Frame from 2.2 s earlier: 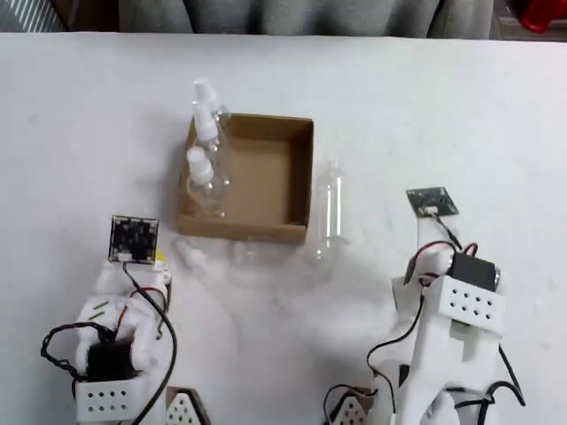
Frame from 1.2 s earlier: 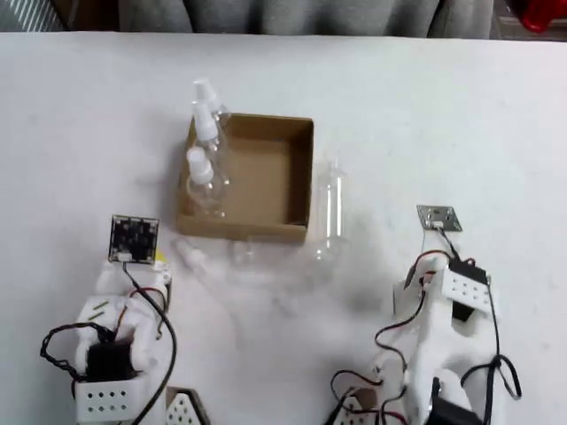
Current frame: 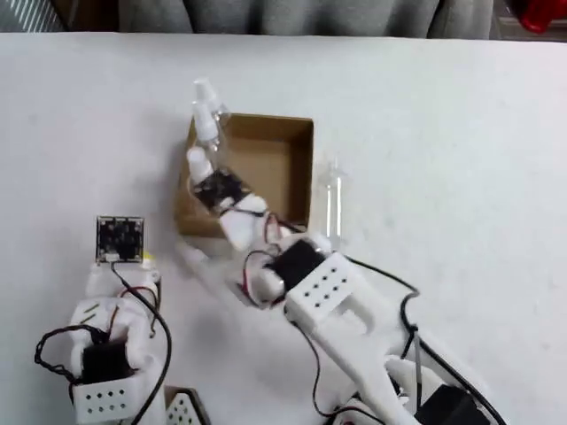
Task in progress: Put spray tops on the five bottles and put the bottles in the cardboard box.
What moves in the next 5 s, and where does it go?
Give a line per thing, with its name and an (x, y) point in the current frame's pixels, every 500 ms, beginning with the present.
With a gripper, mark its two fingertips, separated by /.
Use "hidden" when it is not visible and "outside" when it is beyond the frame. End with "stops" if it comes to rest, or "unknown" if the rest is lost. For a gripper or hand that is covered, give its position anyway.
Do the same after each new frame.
clear plastic bottle: (332, 205) (332, 205) (332, 205) hidden (332, 205) (332, 205) (332, 205) (349, 204) (392, 200) hidden hidden
right gripper: (245, 259)/(258, 250) (222, 267)/(237, 257) (221, 267)/(243, 251) (317, 215)/(340, 208) (337, 194)/(361, 190) (326, 192)/(356, 189) (317, 199)/(352, 194) (332, 201)/(365, 197) (372, 199)/(406, 197) (421, 234)/(453, 238) (439, 265)/(469, 272)

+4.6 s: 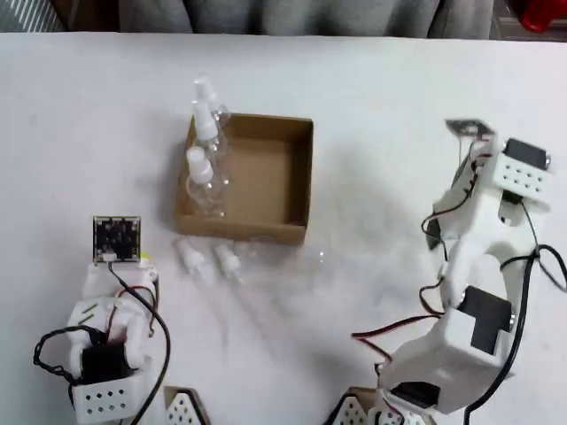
right gripper: (431, 242)/(462, 248) (440, 271)/(470, 278) (446, 263)/(477, 270) (450, 258)/(481, 265) (451, 261)/(482, 267) (453, 264)/(484, 267) (455, 267)/(485, 266) (458, 265)/(489, 266) (460, 264)/(492, 266) (447, 271)/(480, 272) (431, 278)/(466, 276)

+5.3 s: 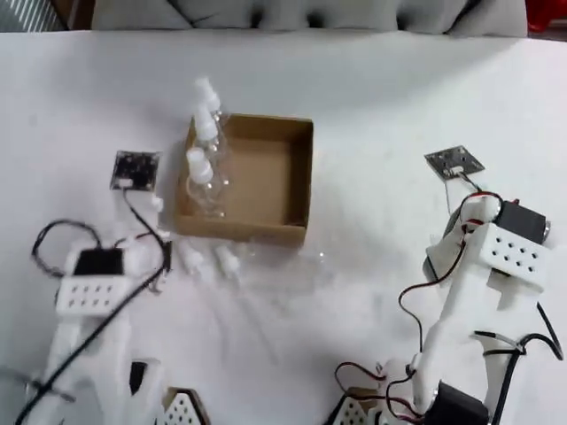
clear plastic bottle: hidden hidden hidden hidden hidden hidden hidden hidden (336, 221) (285, 199) (264, 192)
white spray top with tube: (197, 267) (197, 267) (192, 267) (189, 267) (189, 267) (186, 267) (182, 266) (170, 267) (159, 268) (155, 267) hidden
left gripper: (152, 243)/(165, 243) (182, 251)/(214, 258) (176, 253)/(212, 250) (177, 253)/(206, 251) (179, 252)/(209, 250) (179, 252)/(209, 253) (177, 253)/(204, 254) (165, 254)/(190, 256) (154, 256)/(177, 257) (152, 254)/(175, 254) (149, 253)/(172, 252)
right gripper: (431, 278)/(466, 276) (426, 282)/(461, 281) (422, 282)/(456, 280) (422, 282)/(456, 280) (420, 283)/(455, 282) (418, 282)/(453, 280) (403, 269)/(440, 265) (356, 239)/(398, 232) (310, 210)/(356, 199) (255, 196)/(307, 174) (236, 188)/(284, 166)

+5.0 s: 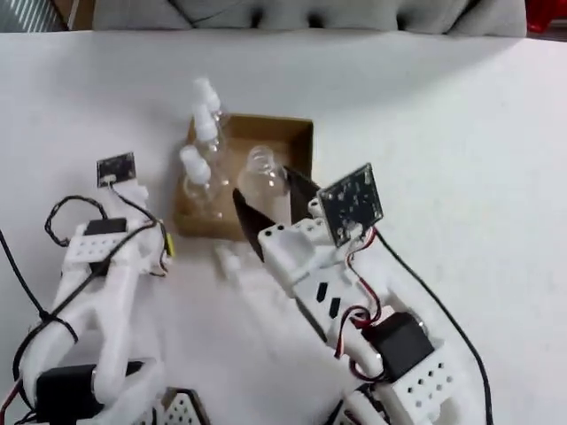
clear plastic bottle: (264, 192) (251, 210) (243, 224) (236, 239) (231, 250) (231, 251) (231, 251) (232, 252) stops
white spray top with tube: hidden hidden hidden (89, 164) (79, 98) (111, 62) (140, 80) (166, 104) (186, 134) (203, 172) (222, 199)
left gripper: (149, 253)/(172, 252) (141, 243)/(163, 241) (117, 210)/(140, 205) (74, 155)/(104, 144) (54, 89)/(97, 74) (88, 54)/(137, 42) (119, 72)/(166, 62) (146, 95)/(193, 88) (166, 126)/(211, 123) (185, 166)/(226, 165) (206, 193)/(243, 193)
right gripper: (236, 188)/(284, 166) (223, 209)/(269, 181) (216, 228)/(259, 196) (210, 244)/(250, 210) (204, 253)/(241, 219) (204, 254)/(241, 220) (204, 254)/(241, 220) (204, 256)/(241, 222) (204, 257)/(241, 223) (205, 257)/(242, 224) (207, 260)/(246, 226)

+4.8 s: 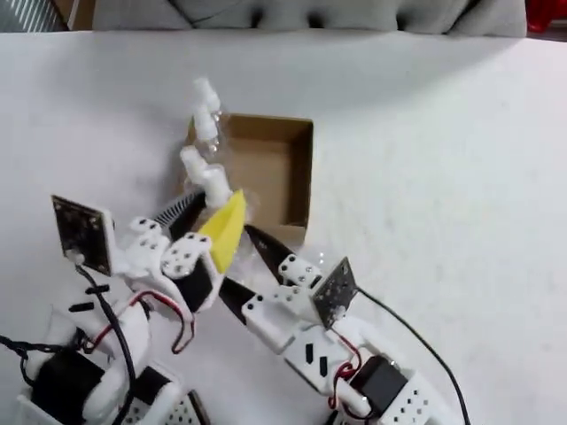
clear plastic bottle: (232, 253) (238, 254) (238, 254) (237, 254) (236, 252) (245, 241) (259, 229) (271, 215) (257, 214) (244, 212) (256, 200)
white spray top with tube: (220, 195) (223, 206) (224, 212) (225, 222) (228, 228) (240, 216) (258, 203) (275, 189) (273, 183) (274, 184) (296, 191)
left gripper: (204, 189)/(242, 189) (208, 200)/(245, 201) (210, 207)/(247, 210) (206, 222)/(262, 248) (200, 238)/(274, 288) (189, 248)/(262, 297) (185, 253)/(235, 282) (201, 249)/(208, 253) (225, 260)/(233, 265) (242, 263)/(251, 269) (226, 249)/(234, 254)
right gripper: (206, 259)/(245, 225) (209, 262)/(248, 228) (209, 262)/(249, 228) (206, 259)/(245, 225) (206, 254)/(243, 220) (217, 243)/(256, 212) (231, 228)/(273, 201) (245, 212)/(290, 188) (235, 207)/(283, 187) (228, 204)/(278, 189) (244, 195)/(294, 189)

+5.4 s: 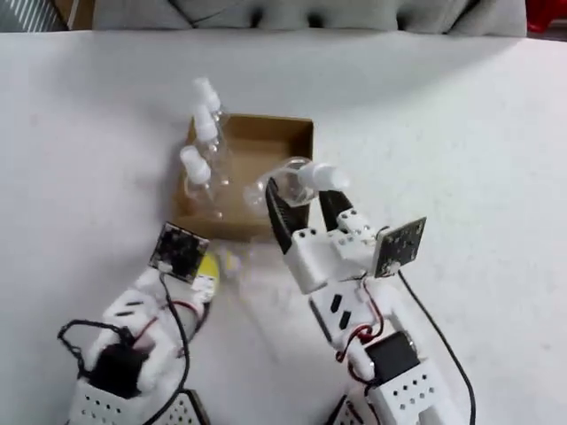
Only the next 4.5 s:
clear plastic bottle: (283, 184) (289, 164) (296, 143) (300, 127) (295, 131) (296, 132) (296, 135) stops
white spray top with tube: (318, 178) (316, 149) (314, 119) (310, 96) (300, 97) (299, 100) (299, 104) (300, 114) (299, 111) (298, 108)
left gripper: (206, 249)/(214, 253) (185, 250)/(194, 253) (164, 251)/(173, 253) (148, 252)/(157, 252) stops
right gripper: (270, 177)/(320, 175) (275, 154)/(321, 152) (279, 131)/(322, 129) (282, 113)/(321, 110) (277, 114)/(315, 111) (276, 116)/(315, 113) (277, 120)/(315, 116) (277, 129)/(315, 124) (275, 128)/(315, 122) (274, 127)/(315, 120)

